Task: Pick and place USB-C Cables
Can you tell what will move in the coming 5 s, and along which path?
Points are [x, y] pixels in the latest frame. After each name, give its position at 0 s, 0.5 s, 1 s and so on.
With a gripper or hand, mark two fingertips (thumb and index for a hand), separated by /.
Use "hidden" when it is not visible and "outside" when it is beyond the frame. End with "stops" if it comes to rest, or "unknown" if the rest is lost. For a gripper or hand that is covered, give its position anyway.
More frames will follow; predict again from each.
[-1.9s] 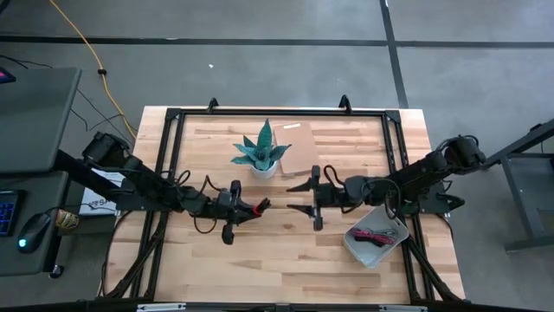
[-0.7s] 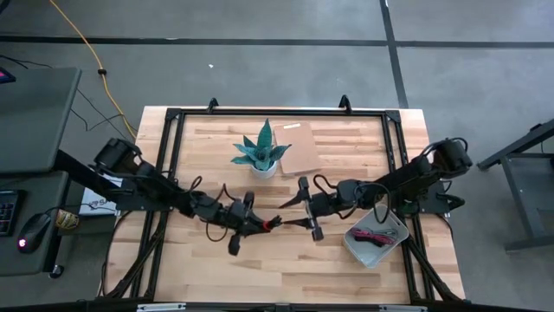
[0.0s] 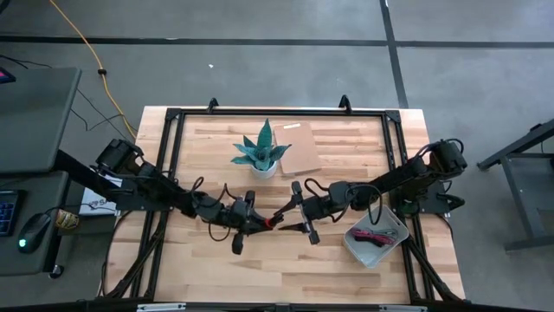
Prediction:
black coiled cable with red strap: [272, 222] [272, 222] [272, 222] [290, 217] [308, 192] [308, 193] [308, 195] [313, 204] [321, 220] [338, 223] hidden
robot's left gripper: [273, 226]/[273, 227] [273, 226]/[273, 227] [273, 223]/[273, 228] [260, 208]/[260, 218] [238, 186]/[241, 195] [253, 190]/[253, 200] stops
robot's right gripper: [278, 229]/[274, 216] [277, 226]/[274, 216] [276, 222]/[275, 219] [293, 214]/[293, 213] [320, 191]/[320, 190] [321, 190]/[321, 190] [320, 191]/[320, 190] [322, 201]/[321, 200] [320, 221]/[320, 220] [349, 225]/[349, 224] [386, 221]/[386, 220]

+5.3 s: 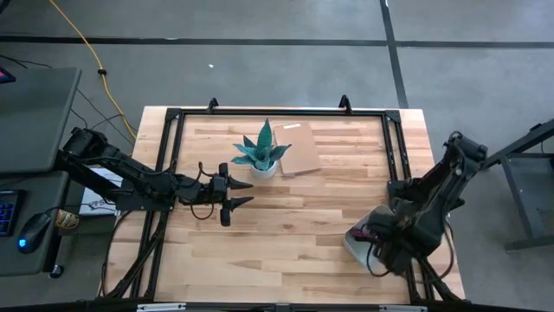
robot's right gripper: [379, 226]/[379, 226] [373, 235]/[373, 234] [372, 237]/[372, 234] [371, 239]/[373, 233] [375, 244]/[378, 232] [366, 248]/[369, 236] [329, 223]/[332, 210] [328, 197]/[331, 185] [325, 194]/[329, 183] [319, 188]/[320, 175] [318, 189]/[319, 176]

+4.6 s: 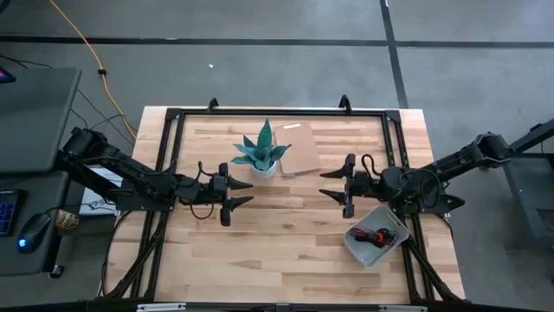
robot's left gripper: [253, 187]/[254, 197] [253, 187]/[254, 197] [253, 187]/[254, 197] [253, 188]/[254, 198] [243, 183]/[243, 193] [219, 160]/[219, 170] [221, 169]/[221, 177] [216, 174]/[216, 174] stops
robot's right gripper: [319, 189]/[319, 176] [318, 189]/[319, 176] [318, 189]/[319, 176] [318, 189]/[319, 176] [318, 189]/[319, 176] [318, 189]/[319, 176] [318, 189]/[319, 176] [318, 190]/[319, 177] [318, 190]/[319, 178] [321, 165]/[321, 164] [333, 169]/[333, 169]

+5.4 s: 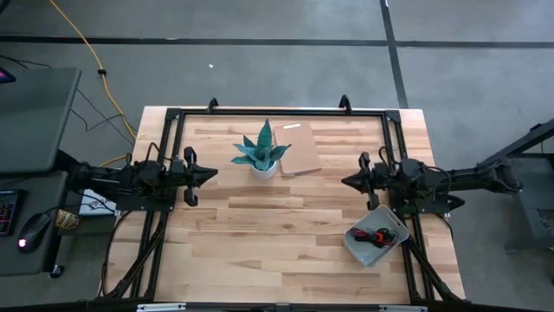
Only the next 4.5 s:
human hand: outside outside outside outside outside outside outside [7, 246]/[23, 231] [14, 235]/[33, 219] [15, 236]/[34, 219]

